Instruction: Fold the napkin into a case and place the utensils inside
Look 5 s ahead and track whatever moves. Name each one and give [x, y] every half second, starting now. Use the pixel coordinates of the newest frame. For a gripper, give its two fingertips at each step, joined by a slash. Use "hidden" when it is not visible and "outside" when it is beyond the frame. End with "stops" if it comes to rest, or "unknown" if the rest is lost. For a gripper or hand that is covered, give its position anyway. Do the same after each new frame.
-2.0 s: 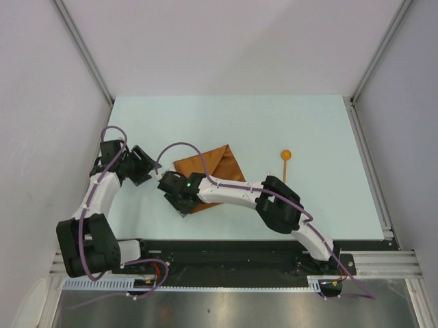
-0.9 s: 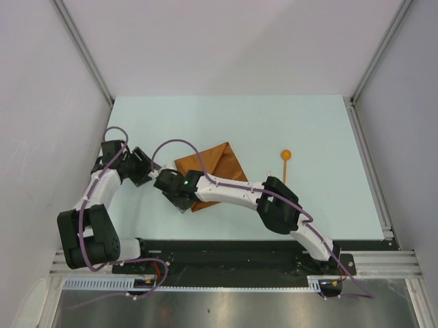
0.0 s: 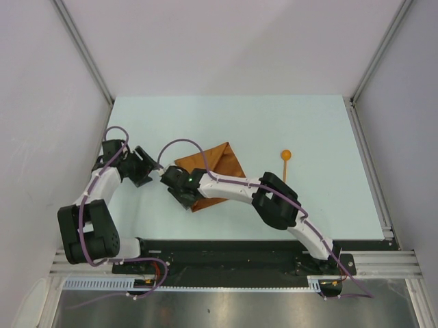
orange-brown cloth napkin: [211, 177] [211, 177] [212, 177] [213, 177] [211, 176] [204, 181] [185, 186] [133, 184] [161, 189] [188, 190] [199, 186]
robot's left gripper: [152, 178]/[161, 167] [154, 182]/[165, 168] [171, 182]/[182, 170] [177, 178]/[185, 169] [181, 171]/[181, 170] [174, 173]/[174, 173] [159, 170]/[159, 170] [122, 151]/[122, 151] [191, 165]/[191, 165] [217, 171]/[217, 171] [223, 157]/[233, 154]
robot's right gripper: [188, 204]/[193, 200] [193, 200]/[193, 200] [195, 200]/[195, 200] [193, 196]/[193, 196] [190, 194]/[190, 194] [183, 199]/[183, 199] [168, 200]/[168, 200] [123, 197]/[123, 197] [188, 201]/[188, 201] [215, 203]/[215, 203] [231, 211]/[237, 211]

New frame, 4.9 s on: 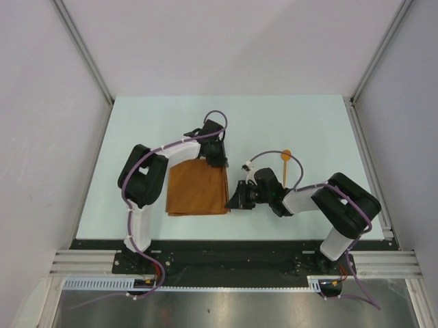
robot's left gripper: [224, 166]/[227, 165] [226, 137]/[241, 134] [203, 180]/[217, 180] [191, 191]/[206, 190] [183, 186]/[198, 185] [185, 191]/[201, 190] [209, 201]/[226, 205] [215, 207]/[232, 213] [213, 212]/[225, 217] [211, 215]/[221, 220] [215, 215]/[234, 223]
robot's right gripper: [225, 207]/[227, 207] [239, 203]/[252, 202] [237, 193]/[247, 193] [236, 196]/[240, 196] [232, 203]/[232, 203] [223, 206]/[230, 208] [243, 180]/[251, 184] [233, 178]/[241, 182] [228, 182]/[234, 185] [223, 178]/[227, 180] [220, 172]/[223, 173]

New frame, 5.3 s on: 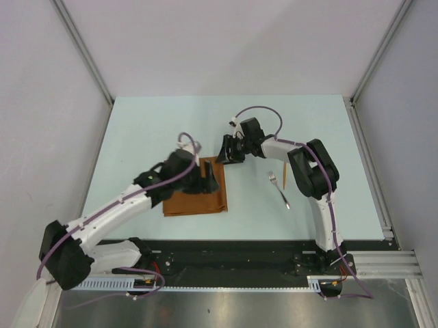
orange-brown cloth napkin: [194, 187] [194, 187] [194, 187] [197, 185] [203, 182] [203, 182] [203, 182] [203, 182] [204, 180] [206, 178] [207, 177]
robot's left gripper: [201, 187]/[219, 187] [177, 166]/[187, 159] [176, 168]/[185, 162] [174, 168]/[185, 161] [165, 172]/[179, 164] [164, 173]/[175, 167] [164, 176]/[173, 171] [157, 174]/[169, 167] [163, 181]/[175, 171] stops
robot's right gripper: [217, 162]/[224, 163] [225, 167]/[239, 165] [215, 207]/[215, 207] [222, 207]/[222, 207] [232, 197]/[235, 195] [179, 207]/[193, 195] [181, 215]/[193, 204] [186, 211]/[191, 206] [192, 205]/[192, 205] [191, 198]/[191, 198] [193, 190]/[193, 190]

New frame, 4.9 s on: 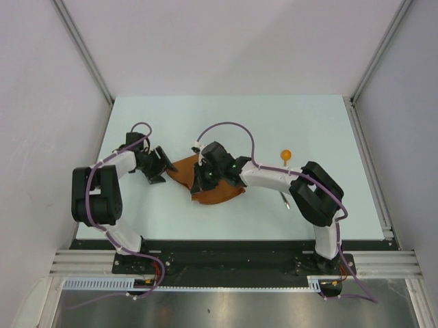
orange-brown cloth napkin: [207, 177] [208, 177] [210, 177] [212, 176] [214, 177] stops
robot's left gripper: [166, 180]/[177, 171] [168, 174]/[177, 167] [176, 165]/[178, 164] [187, 159]/[188, 158] [196, 157]/[196, 156] [200, 158]/[200, 158] [202, 159]/[202, 159] [202, 160]/[203, 160] [202, 160]/[204, 159] [198, 155]/[210, 151] [196, 151]/[196, 151]
robot's right gripper: [193, 191]/[193, 191] [194, 187]/[194, 187] [201, 193]/[201, 193] [215, 188]/[215, 188] [219, 191]/[219, 191] [222, 193]/[222, 193] [223, 194]/[223, 194] [218, 187]/[225, 185] [223, 194]/[224, 194] [227, 193]/[227, 193] [227, 193]/[227, 193]

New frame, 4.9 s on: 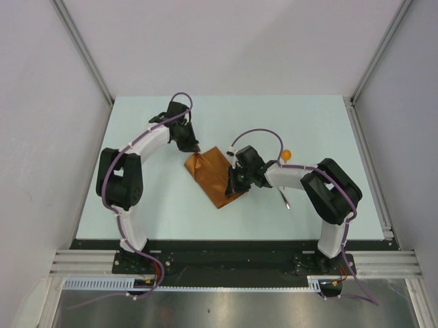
robot's left gripper: [198, 150]/[199, 150] [193, 153]/[193, 153] [197, 159]/[197, 159] [198, 157]/[198, 157] [198, 157]/[198, 157] [197, 158]/[197, 158] [197, 158]/[197, 158] [202, 149]/[207, 148] [224, 189]/[226, 189] [218, 200]/[220, 200] [215, 186]/[228, 186]
robot's right gripper: [227, 193]/[227, 193] [226, 193]/[226, 193] [226, 194]/[226, 194] [208, 186]/[209, 186] [208, 200]/[208, 200] [210, 200]/[210, 200] [216, 209]/[216, 209] [229, 170]/[242, 169] [241, 187]/[251, 188] [239, 196]/[240, 196] [236, 194]/[243, 195]

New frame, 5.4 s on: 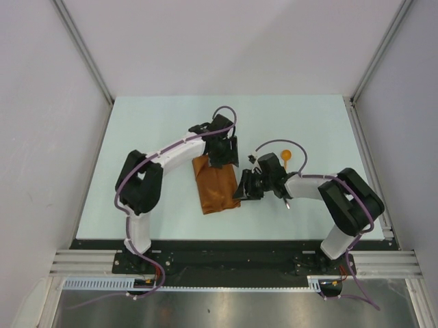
robot's left gripper: [223, 168]/[238, 166] [223, 167]/[238, 165] [209, 165]/[226, 162] [229, 194]/[248, 197] [231, 198]/[245, 201] [235, 202]/[237, 202] [232, 198]/[232, 198] [228, 199]/[228, 199] [225, 200]/[225, 200] [225, 201]/[225, 201] [227, 206]/[227, 206]
robot's right gripper: [233, 197]/[239, 198] [232, 200]/[232, 200] [237, 191]/[244, 192] [260, 144]/[274, 153] [257, 149]/[272, 157] [247, 158]/[261, 164] [231, 164]/[244, 171] [223, 168]/[235, 175] [221, 168]/[231, 175] [227, 172]/[228, 173] [221, 171]/[221, 171]

